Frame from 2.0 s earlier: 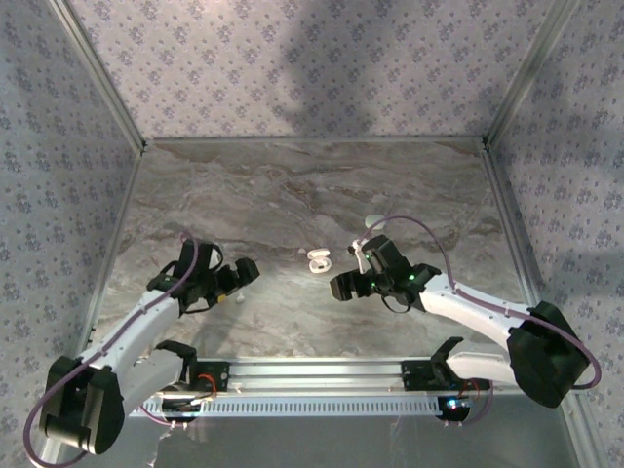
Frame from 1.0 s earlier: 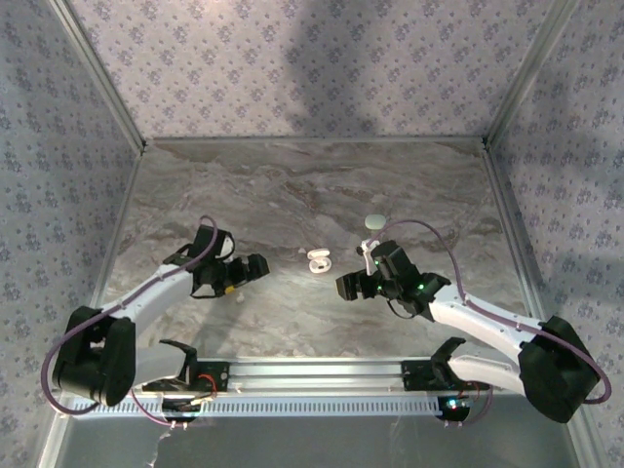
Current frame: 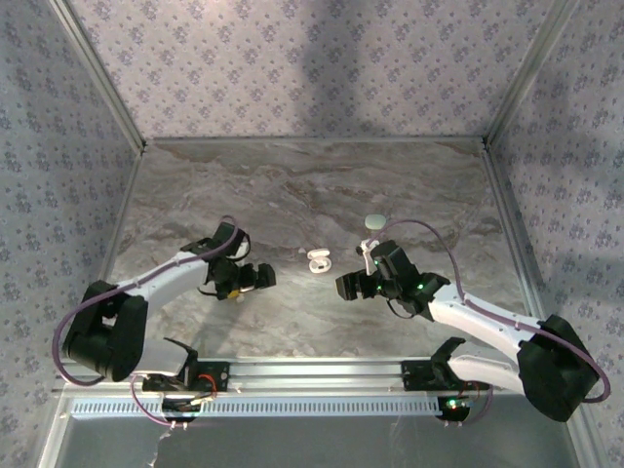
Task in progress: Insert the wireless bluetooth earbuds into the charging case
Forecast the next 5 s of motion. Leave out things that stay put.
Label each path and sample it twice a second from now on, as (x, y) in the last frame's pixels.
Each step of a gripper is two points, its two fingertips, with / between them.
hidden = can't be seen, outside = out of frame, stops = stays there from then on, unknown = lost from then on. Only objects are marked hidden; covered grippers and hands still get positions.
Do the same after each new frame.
white earbud: (240, 298) (240, 298) (240, 298) (240, 298) (240, 298) (240, 298) (240, 298) (242, 298) (245, 295) (251, 285) (259, 275)
robot's left gripper: (240, 292)/(270, 284) (248, 291)/(278, 284) (236, 280)/(266, 269) (232, 309)/(255, 288) (231, 305)/(245, 287) (234, 303)/(244, 290) (237, 300)/(245, 289) (238, 299)/(244, 290) (240, 297)/(244, 292) (242, 285)/(246, 281) (262, 269)/(268, 266)
robot's right gripper: (340, 282)/(365, 273) (340, 282)/(365, 273) (340, 282)/(366, 273) (340, 281)/(366, 272) (340, 281)/(366, 272) (340, 281)/(366, 272) (340, 281)/(366, 272) (340, 281)/(366, 272) (340, 281)/(366, 272) (341, 279)/(368, 271) (354, 269)/(382, 267)

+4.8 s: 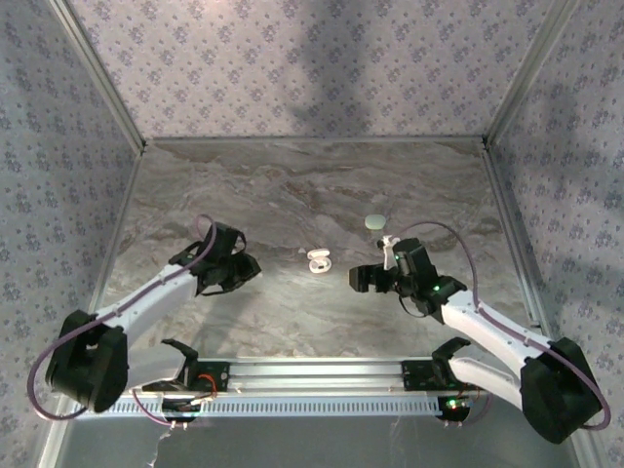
white earbud: (259, 275) hidden hidden hidden (281, 264) hidden hidden hidden hidden hidden hidden
robot's left gripper: (251, 274)/(257, 270) (279, 261)/(286, 259) (299, 254)/(306, 254) (306, 256)/(313, 257) (306, 259)/(313, 261) (276, 258)/(291, 259) (268, 275)/(291, 269) (279, 266)/(302, 253) (279, 270)/(302, 256) (288, 267)/(297, 263) (288, 266)/(288, 266)
robot's right gripper: (351, 274)/(379, 270) (355, 244)/(383, 245) (361, 253)/(385, 258) (360, 249)/(384, 254) (360, 249)/(384, 254) (356, 253)/(380, 257) (351, 257)/(376, 258) stops

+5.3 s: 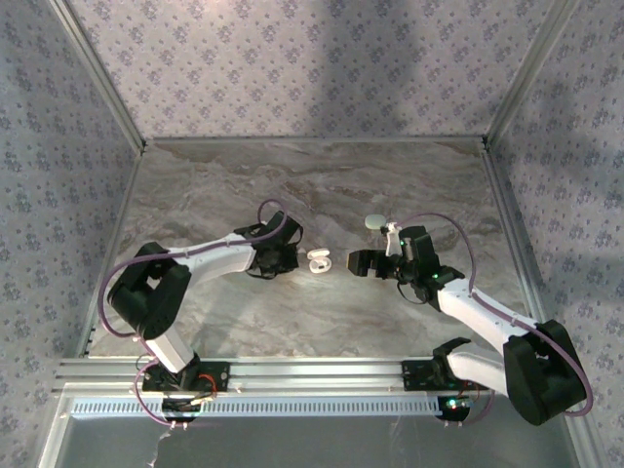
robot's left gripper: (288, 265)/(288, 265) (281, 262)/(282, 262) (269, 258)/(269, 258) (262, 262)/(273, 256) (268, 259)/(276, 251) (271, 259)/(278, 251) (273, 260)/(280, 251) (274, 258)/(279, 251) (276, 255)/(280, 250) (264, 255)/(275, 248) (268, 252)/(278, 249)

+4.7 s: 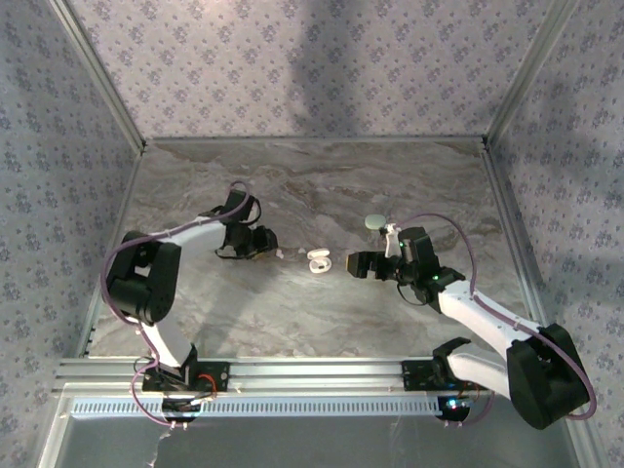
robot's left gripper: (264, 251)/(274, 247) (271, 252)/(281, 249) (271, 254)/(282, 251) (271, 245)/(287, 244) (271, 251)/(287, 252) (267, 253)/(280, 255) stops

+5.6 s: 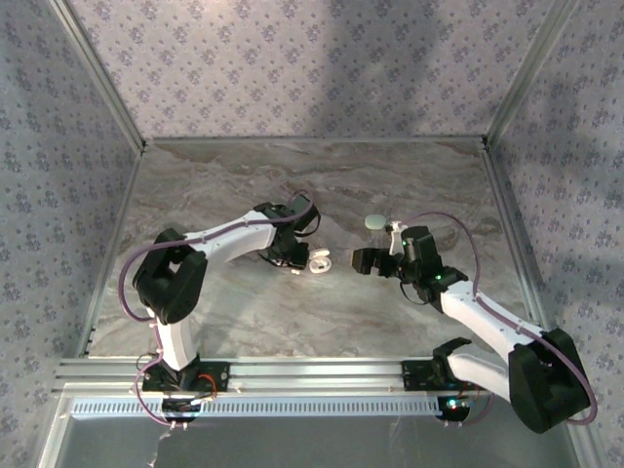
white earbud: (295, 271) (314, 265) (320, 265) hidden hidden hidden hidden hidden hidden hidden hidden
robot's left gripper: (292, 265)/(299, 266) (303, 254)/(310, 255) (312, 254)/(319, 255) (309, 255)/(315, 257) stops

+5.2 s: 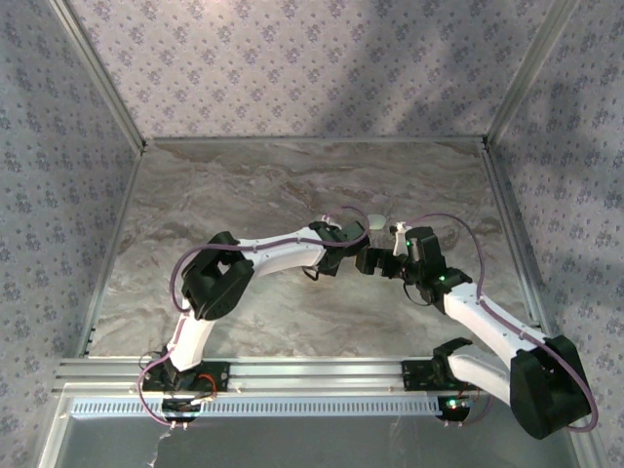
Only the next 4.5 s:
robot's left gripper: (308, 258)/(318, 261) (300, 258)/(316, 262) (279, 250)/(312, 258) (273, 249)/(304, 261) (268, 245)/(300, 256) (280, 257)/(303, 255) (302, 267)/(308, 265) (309, 278)/(309, 278) stops
robot's right gripper: (358, 256)/(386, 258) (357, 255)/(384, 256) (350, 255)/(377, 250) (352, 256)/(378, 252) (350, 256)/(377, 255) (342, 257)/(367, 257) (331, 242)/(355, 243) (326, 238)/(339, 239) (326, 242)/(331, 242) (321, 246)/(325, 246)

